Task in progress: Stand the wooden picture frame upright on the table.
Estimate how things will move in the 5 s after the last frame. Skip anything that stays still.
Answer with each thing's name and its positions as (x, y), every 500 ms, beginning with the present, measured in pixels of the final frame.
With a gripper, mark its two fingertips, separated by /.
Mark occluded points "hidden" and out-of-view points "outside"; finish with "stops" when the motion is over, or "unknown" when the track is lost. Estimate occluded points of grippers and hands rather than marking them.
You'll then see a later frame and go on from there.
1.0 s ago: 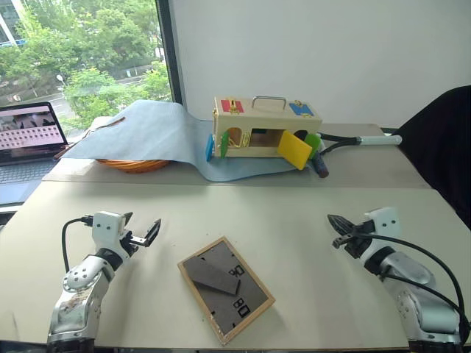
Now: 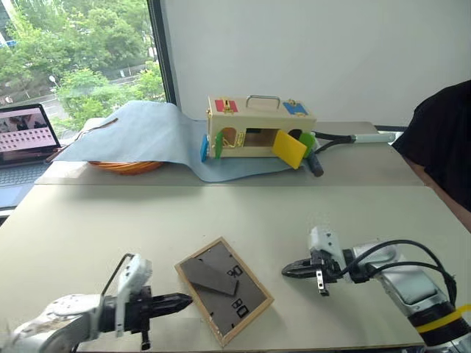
wooden picture frame: (225, 289) (231, 279) (232, 271) (232, 263) (230, 259) (227, 255) (224, 244) (223, 234) (219, 228) stops
left gripper: (191, 301)/(193, 299) (196, 290)/(199, 288) (195, 286)/(197, 283) (193, 281)/(195, 279) (211, 278)/(214, 275) (219, 275)/(222, 273) (217, 265)/(220, 262) (216, 253)/(219, 251) (210, 244)/(213, 241) (210, 241)/(213, 238) (210, 239)/(213, 236)
right gripper: (283, 271)/(282, 273) (277, 268)/(276, 270) (274, 263)/(273, 265) (272, 257)/(271, 260) (276, 256)/(275, 258) (280, 252)/(279, 254) (281, 224)/(278, 232) (278, 215)/(272, 235) (288, 193)/(277, 223) (270, 195)/(263, 219) (252, 197)/(249, 216)

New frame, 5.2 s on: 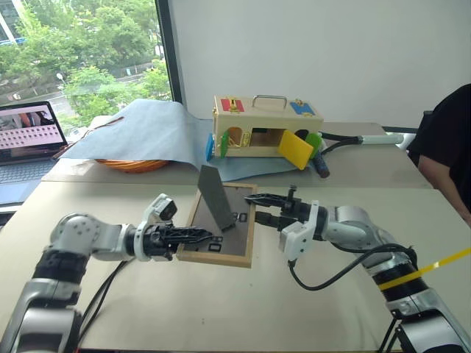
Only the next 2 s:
wooden picture frame: (220, 224) (228, 203) (249, 183) (254, 192) (261, 198)
left gripper: (210, 238)/(213, 235) (170, 216)/(173, 215) (152, 199)/(155, 203) (162, 207)/(168, 214) (172, 215)/(184, 226)
right gripper: (244, 198)/(244, 215) (254, 198)/(251, 211) (268, 198)/(264, 204) (271, 211)/(265, 215) (281, 224)/(269, 234)

